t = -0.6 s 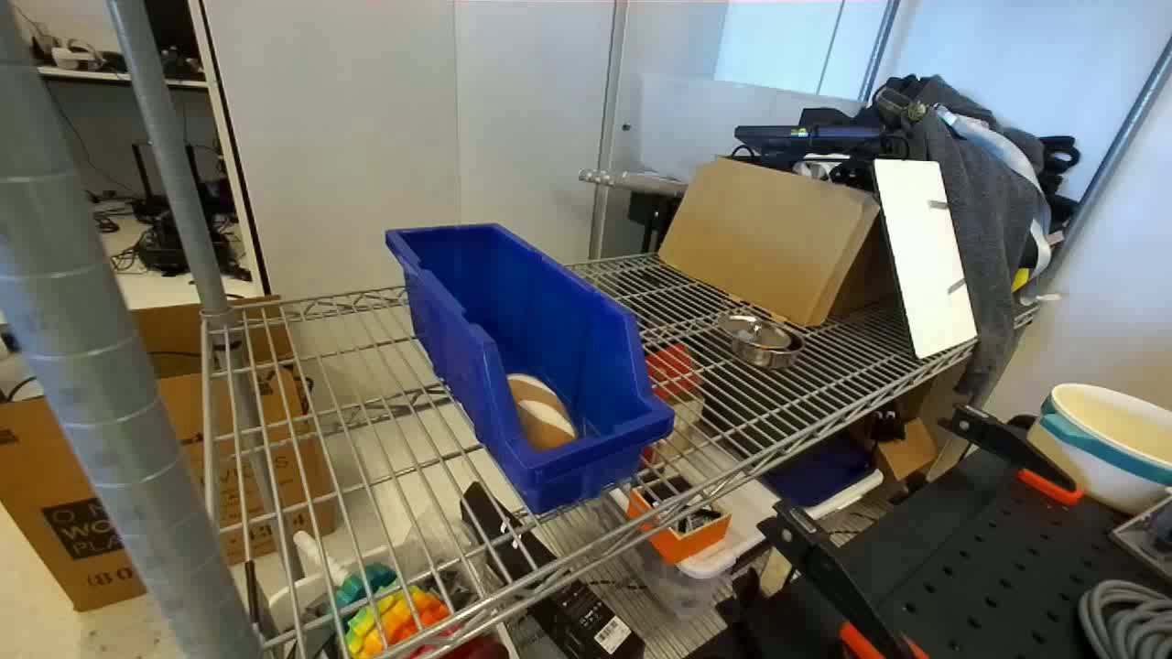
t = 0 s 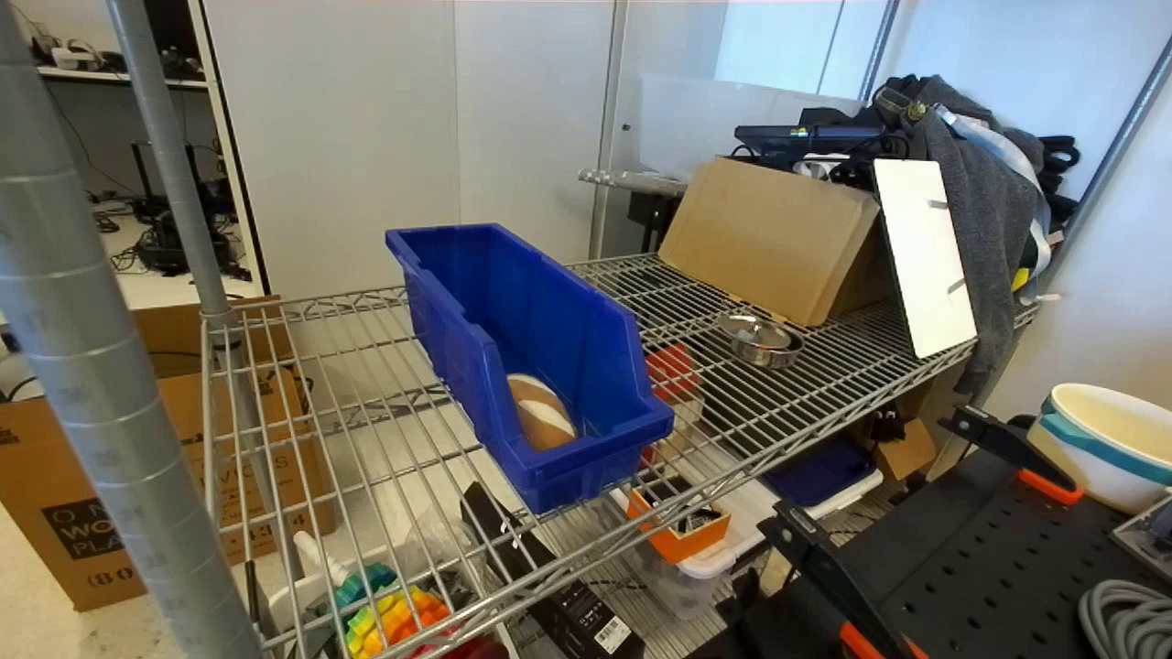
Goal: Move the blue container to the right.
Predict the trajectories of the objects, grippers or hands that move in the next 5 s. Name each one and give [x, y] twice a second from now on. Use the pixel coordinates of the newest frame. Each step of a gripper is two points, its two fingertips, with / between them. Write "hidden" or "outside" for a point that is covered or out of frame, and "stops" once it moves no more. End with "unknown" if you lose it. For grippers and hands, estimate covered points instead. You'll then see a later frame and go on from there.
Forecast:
blue plastic bin: [518, 361] [518, 361] [518, 361] [518, 361] [518, 359] [515, 350] [514, 312] [571, 300] [604, 314] [629, 310] [659, 310]
brown and white cup: [537, 416] [537, 416] [537, 416] [537, 416] [534, 414] [516, 403] [511, 366] [572, 344] [609, 356] [649, 347] [698, 342]
gripper: outside [719, 48]/[631, 22] [649, 186]/[570, 189] [605, 249]/[529, 259] [582, 287]/[532, 297] [563, 282]/[551, 284] [559, 244]/[547, 245] [611, 237]/[601, 239] [635, 261]/[626, 263] [657, 254]/[649, 256] [684, 249]/[676, 252]

